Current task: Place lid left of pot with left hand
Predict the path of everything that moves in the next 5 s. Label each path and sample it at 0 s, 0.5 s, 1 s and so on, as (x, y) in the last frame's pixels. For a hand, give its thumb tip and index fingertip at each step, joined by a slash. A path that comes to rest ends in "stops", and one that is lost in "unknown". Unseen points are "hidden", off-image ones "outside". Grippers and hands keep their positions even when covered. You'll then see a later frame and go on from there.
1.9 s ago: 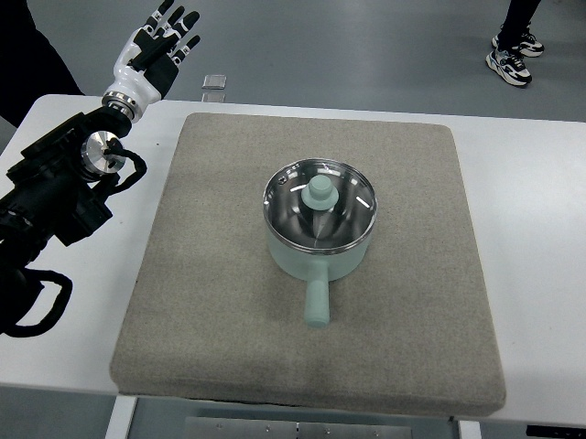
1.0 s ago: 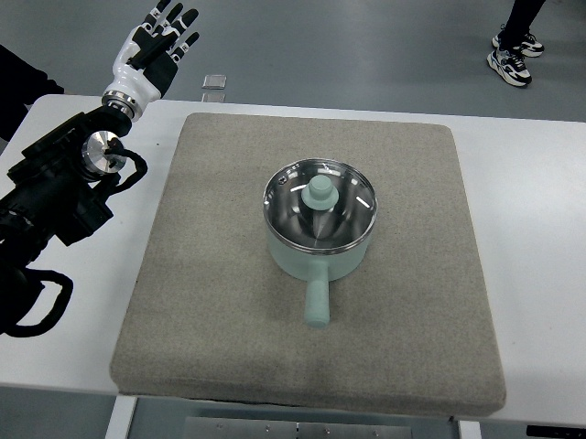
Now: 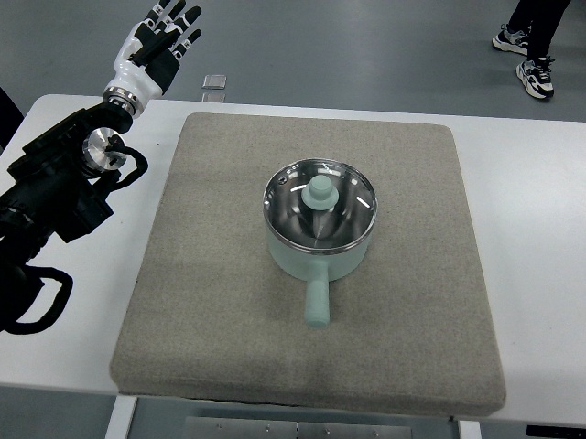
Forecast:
white and black robot hand: (199, 10)/(169, 0) (241, 40)/(238, 5) (283, 70)/(307, 9) (324, 101)/(375, 15) (300, 175)/(387, 121) (262, 189)/(349, 166) (249, 192)/(334, 176) (257, 198)/(341, 182) (264, 204)/(348, 187) (269, 205)/(353, 189) (280, 203)/(350, 193)

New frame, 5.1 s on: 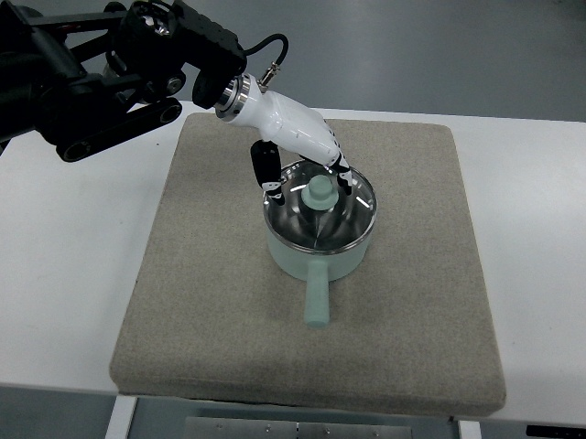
white and black robot hand: (282, 203)/(349, 194) (297, 202)/(335, 200) (293, 200)/(334, 192) (290, 197)/(333, 187) (293, 194)/(334, 184) (298, 191)/(337, 181) (296, 195)/(345, 188) (300, 193)/(349, 188) (305, 195)/(341, 192) (310, 196)/(333, 195) (315, 190)/(340, 188)

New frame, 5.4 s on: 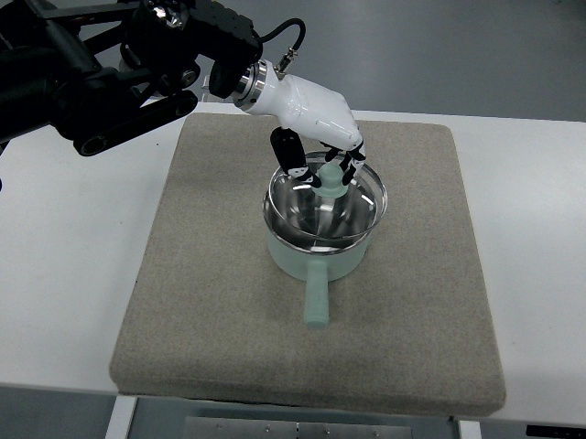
glass lid with mint green knob: (328, 196) (320, 185) (255, 149) (214, 157) (199, 173) (197, 179) (199, 183) (205, 185) (212, 187) (212, 190) (215, 195)
white and black robot hand: (320, 186)/(344, 183) (311, 175)/(336, 172) (245, 140)/(268, 133) (205, 149)/(226, 141) (190, 166)/(210, 158) (188, 173)/(208, 164) (189, 178)/(209, 168) (196, 180)/(215, 171) (202, 183)/(221, 174) (202, 185)/(223, 174) (202, 187)/(231, 173)

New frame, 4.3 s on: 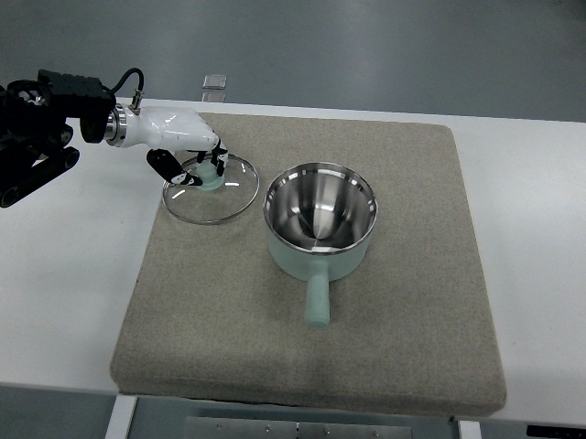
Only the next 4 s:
white and black robot hand: (201, 184)/(220, 175) (202, 186)/(228, 173) (201, 185)/(239, 164) (213, 156)/(253, 109) (223, 79)/(217, 21) (210, 36)/(177, 0) (201, 23)/(161, 0) (200, 23)/(164, 0) (193, 15)/(154, 0)

